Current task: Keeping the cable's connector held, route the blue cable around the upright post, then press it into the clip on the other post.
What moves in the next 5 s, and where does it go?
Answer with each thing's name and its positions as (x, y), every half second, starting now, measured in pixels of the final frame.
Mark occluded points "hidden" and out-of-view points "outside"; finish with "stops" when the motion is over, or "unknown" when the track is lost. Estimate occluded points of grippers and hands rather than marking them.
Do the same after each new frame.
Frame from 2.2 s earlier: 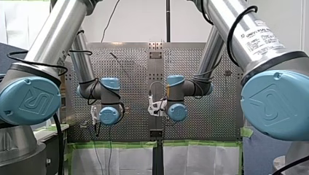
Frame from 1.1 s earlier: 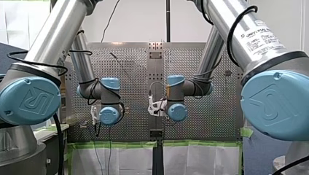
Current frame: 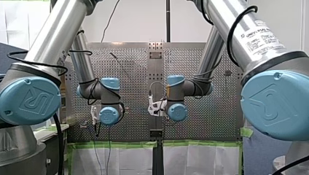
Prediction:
blue cable: (111, 136) (110, 137) (109, 138) (109, 138) (109, 138) (109, 134) (108, 126) (109, 122) (109, 118) (104, 113) (98, 106)
robot's left gripper: (121, 107) (120, 111) (119, 114) (119, 114) (119, 114) (119, 108) (114, 98) (116, 79) (114, 60) (110, 39) (103, 36)
robot's right gripper: (166, 103) (165, 105) (165, 113) (165, 113) (165, 113) (161, 102) (158, 82) (156, 73) (153, 65) (151, 55) (149, 42)

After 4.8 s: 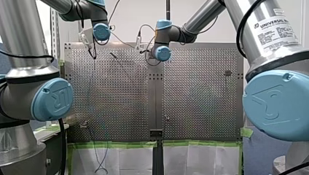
blue cable: (100, 108) (94, 102) (93, 106) (95, 109) (99, 111) (104, 113) (109, 117) (113, 119) stops
robot's left gripper: (105, 30) (101, 39) (99, 42) (104, 51) (106, 56) (107, 61) (109, 63) (111, 69) (112, 73) stops
robot's right gripper: (150, 48) (149, 36) (148, 38) (149, 46) (152, 48) (151, 59) (148, 72) (149, 79) (149, 89) (150, 105) (153, 115)

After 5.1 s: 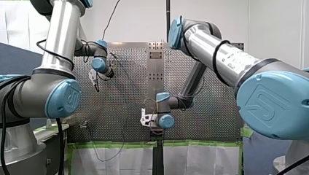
blue cable: (113, 119) (113, 118) (114, 117) (116, 116) (117, 115) (118, 113) (118, 112) stops
robot's left gripper: (112, 73) (112, 73) (112, 73) (112, 73) (112, 73) (111, 73) (110, 75) stops
robot's right gripper: (153, 118) (157, 134) (164, 150) (170, 156) (178, 162) (182, 153) (182, 141) (184, 131) (187, 131) stops

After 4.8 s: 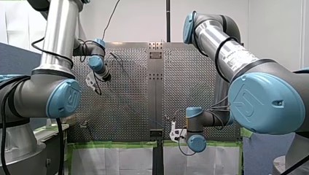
blue cable: (119, 110) (119, 110) (118, 109) (118, 108) (118, 107) (119, 106) (119, 104) stops
robot's left gripper: (109, 77) (108, 78) (103, 71) (103, 66) (104, 61) (101, 52) (98, 49) (102, 39) (105, 42) (109, 47) (109, 48)

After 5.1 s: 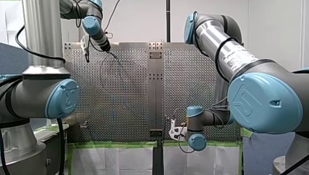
robot's left gripper: (109, 48) (107, 49) (108, 49) (115, 48) (126, 58) (128, 66) (131, 71) (124, 77) (124, 77) (123, 81) (123, 91)

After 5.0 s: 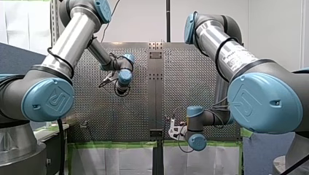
robot's left gripper: (123, 91) (122, 97) (124, 103) (129, 106) (134, 112) (141, 117) (150, 121) (159, 122) stops

